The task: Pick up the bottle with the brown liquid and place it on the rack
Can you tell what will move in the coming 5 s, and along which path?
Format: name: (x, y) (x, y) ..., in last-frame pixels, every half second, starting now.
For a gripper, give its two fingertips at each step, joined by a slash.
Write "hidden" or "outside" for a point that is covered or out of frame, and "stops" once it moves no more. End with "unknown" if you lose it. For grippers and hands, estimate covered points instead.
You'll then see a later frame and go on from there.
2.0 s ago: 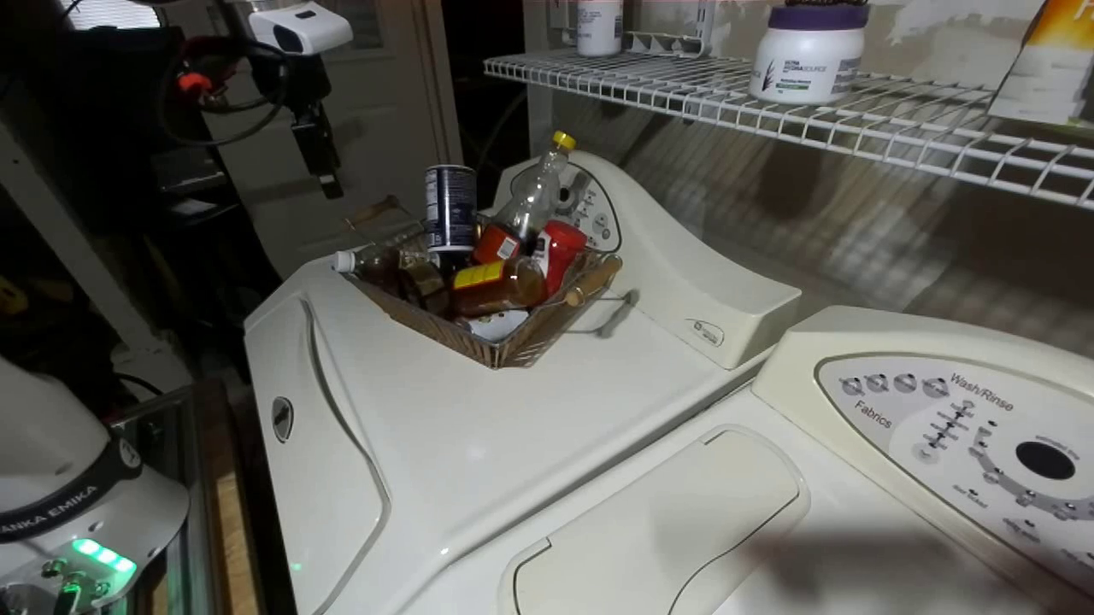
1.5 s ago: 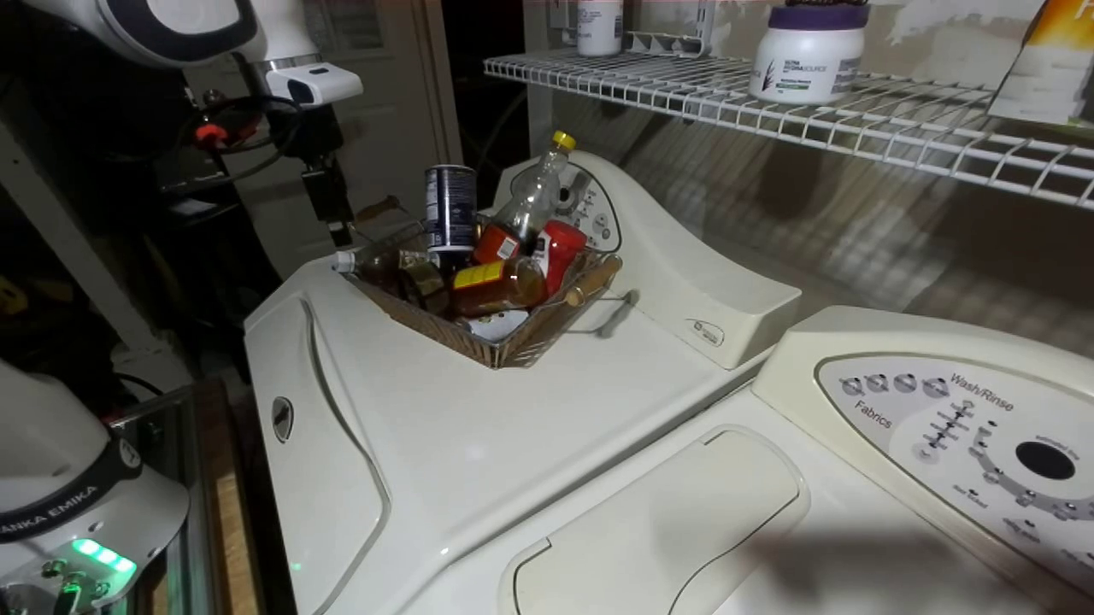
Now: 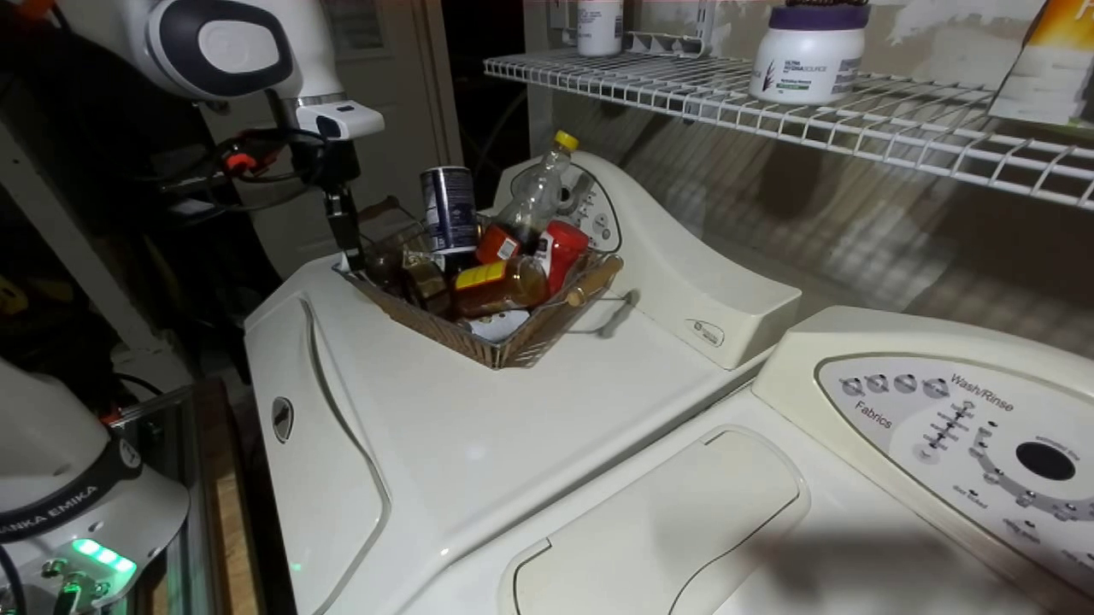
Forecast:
bottle of brown liquid: (403, 263) (402, 257) (400, 250) (399, 244) stops
gripper: (359, 268)/(359, 260) (359, 264)/(359, 255) (349, 239)/(350, 227) (347, 214)/(354, 200) (361, 205)/(375, 194) (369, 198)/(386, 190) (383, 194)/(404, 187) (410, 234)/(453, 214) (392, 226)/(435, 201) (365, 199)/(408, 174) (355, 188)/(396, 164)

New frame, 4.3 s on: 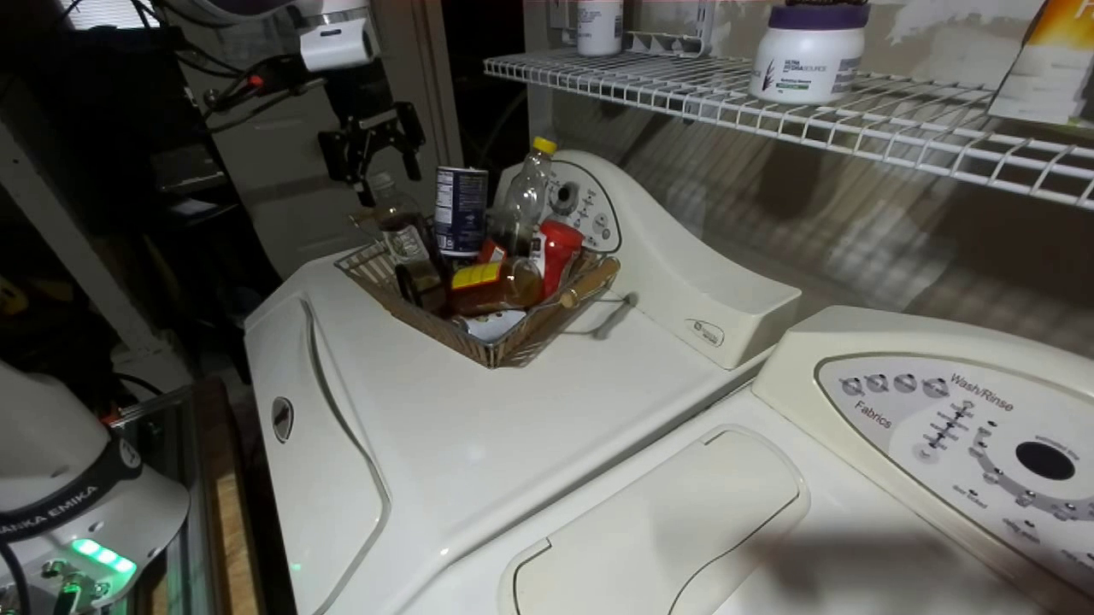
bottle of brown liquid: (405, 241) (405, 240) (405, 240) (405, 239) (402, 235) (399, 232) (393, 194) (386, 110) (388, 43) (397, 37) (412, 30)
gripper: (373, 206)/(415, 181) (356, 189)/(398, 164) (357, 190)/(398, 166) (359, 193)/(399, 169) (372, 194)/(396, 178) (376, 190)/(391, 180) (362, 145)/(378, 136) (350, 54)/(365, 46) outside outside outside

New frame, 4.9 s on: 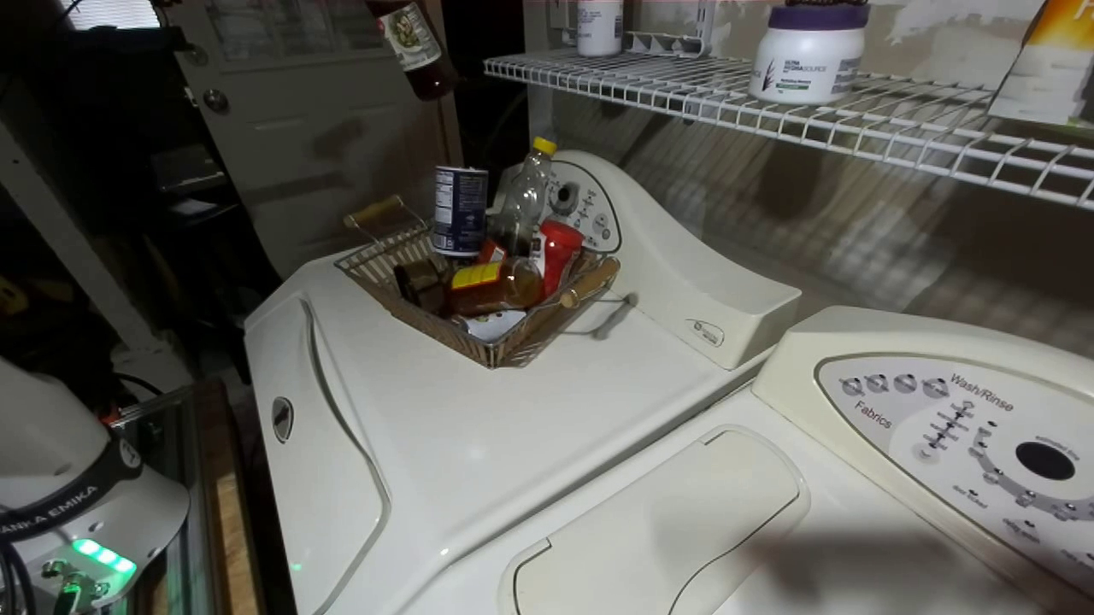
bottle of brown liquid: (407, 32) (444, 15) (488, 6) (529, 5) (545, 8) (549, 11) (553, 12) (557, 11) (561, 10) (566, 11) (569, 14)

